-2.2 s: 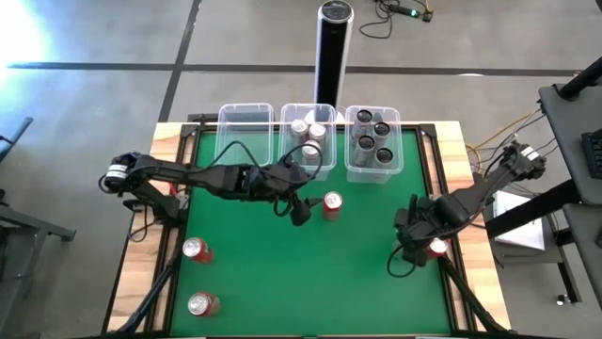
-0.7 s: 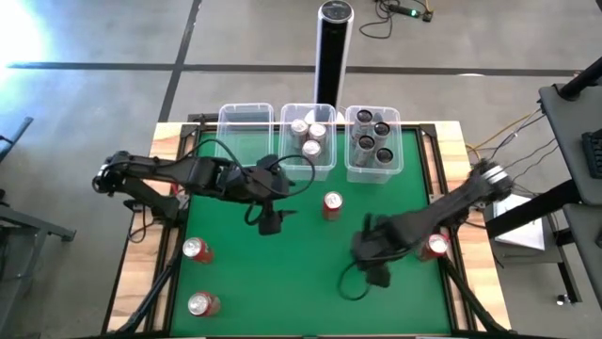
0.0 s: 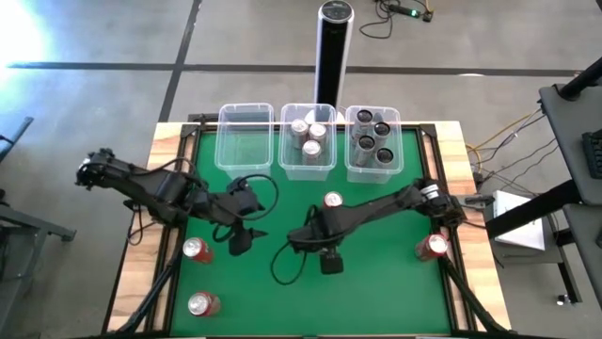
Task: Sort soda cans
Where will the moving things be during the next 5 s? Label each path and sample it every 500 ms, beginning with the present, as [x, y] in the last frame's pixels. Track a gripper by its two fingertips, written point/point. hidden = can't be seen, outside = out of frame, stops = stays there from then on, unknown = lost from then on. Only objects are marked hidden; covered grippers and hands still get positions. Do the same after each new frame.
silver soda can: hidden [323, 245] [323, 244] [324, 244] [325, 243] [315, 211] [306, 178] [297, 146] stops
left gripper: [268, 234]/[265, 208] [285, 248]/[283, 223] [298, 249]/[298, 227] [311, 250]/[313, 230] [325, 250]/[328, 234] [315, 219]/[319, 202] [306, 187]/[310, 170] [296, 155]/[301, 137] stops
right gripper: [317, 249]/[317, 232] [319, 250]/[319, 234] [327, 256]/[327, 234] [336, 261]/[335, 234] [344, 266]/[342, 234] [340, 252]/[344, 222] [336, 239]/[346, 210] [332, 225]/[348, 198] [330, 226]/[346, 198] [331, 229]/[346, 202] [333, 231]/[346, 204]

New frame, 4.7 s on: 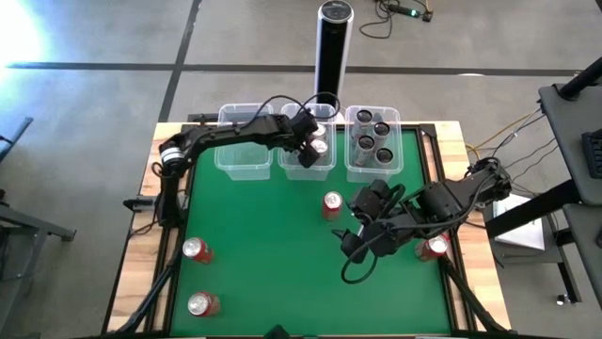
red soda can: [331, 206] [331, 206] [331, 206] [331, 206] [331, 206] [331, 206] [327, 206] [322, 207] [317, 208] [310, 210] [307, 211]
left gripper: [295, 158]/[303, 142] [293, 159]/[303, 139] [300, 161]/[298, 135] [273, 206]/[266, 181] [289, 219]/[283, 196] [287, 228]/[281, 205] [288, 234]/[285, 215] [296, 230]/[293, 209] [304, 225]/[302, 202] [311, 222]/[309, 199] [311, 222]/[310, 199]
right gripper: [332, 231]/[346, 203] [333, 231]/[346, 204] [355, 247]/[351, 222] [355, 251]/[351, 229] [351, 244]/[348, 221] [340, 235]/[341, 213] [332, 230]/[332, 211] [325, 229]/[326, 211] [318, 229]/[320, 212] [310, 228]/[312, 211] [305, 227]/[307, 210]

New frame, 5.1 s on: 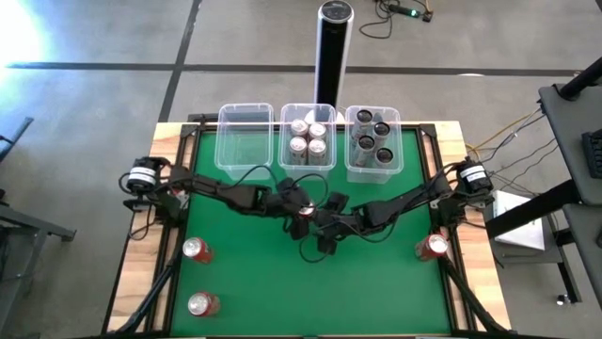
red soda can: [307, 211] [306, 211] [305, 210] [304, 209] [299, 208] [286, 200] [259, 169] [251, 144] [248, 130] [251, 133] [254, 133]
left gripper: [311, 222]/[310, 199] [307, 220]/[309, 201] [305, 219]/[307, 201] [303, 218]/[306, 200] [298, 217]/[302, 199] [285, 209]/[289, 191] [256, 177]/[258, 159] [253, 151]/[248, 136] [253, 136]/[242, 124] [257, 138]/[245, 127] [259, 139]/[248, 127]
right gripper: [304, 227]/[307, 210] [302, 226]/[306, 209] [302, 226]/[306, 209] [303, 226]/[307, 209] [307, 228]/[310, 209] [317, 225]/[318, 205] [326, 220]/[326, 197] [318, 220]/[320, 199] [315, 218]/[318, 197] [319, 213]/[322, 191] [322, 210]/[325, 188]

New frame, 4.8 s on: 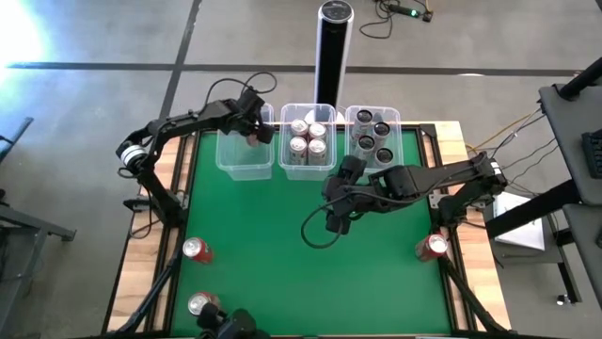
left gripper: [259, 139]/[247, 127] [260, 139]/[249, 126] [262, 139]/[250, 126] [264, 140]/[249, 125] [262, 142]/[253, 122] [258, 146]/[256, 122] [244, 153]/[251, 133] [234, 155]/[246, 147] [225, 156]/[242, 158] [221, 155]/[237, 158] [224, 154]/[230, 147]

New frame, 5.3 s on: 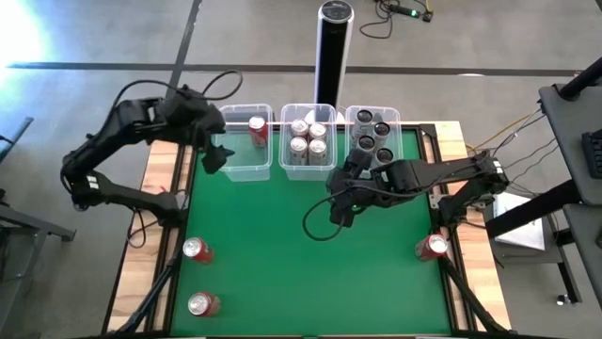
left gripper: [234, 153]/[225, 131] [227, 176]/[224, 154] [188, 237]/[203, 224] [181, 250]/[202, 240] [182, 252]/[200, 238] [184, 255]/[200, 238] [186, 258]/[201, 240] [189, 260]/[202, 242] stops

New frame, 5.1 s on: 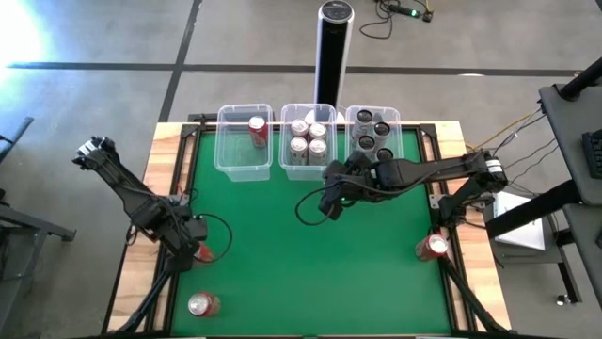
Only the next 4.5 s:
red soda can: [198, 252] [198, 252] [199, 251] [211, 224] [233, 166] [240, 129] [237, 131] [238, 134] stops
left gripper: [193, 263]/[204, 243] [194, 262]/[204, 244] [195, 260]/[204, 242] [209, 234]/[212, 215] [231, 176]/[229, 157] [239, 138]/[241, 120] [239, 139]/[236, 123] [241, 138]/[234, 125] [245, 137]/[231, 125] [247, 117]/[229, 111]

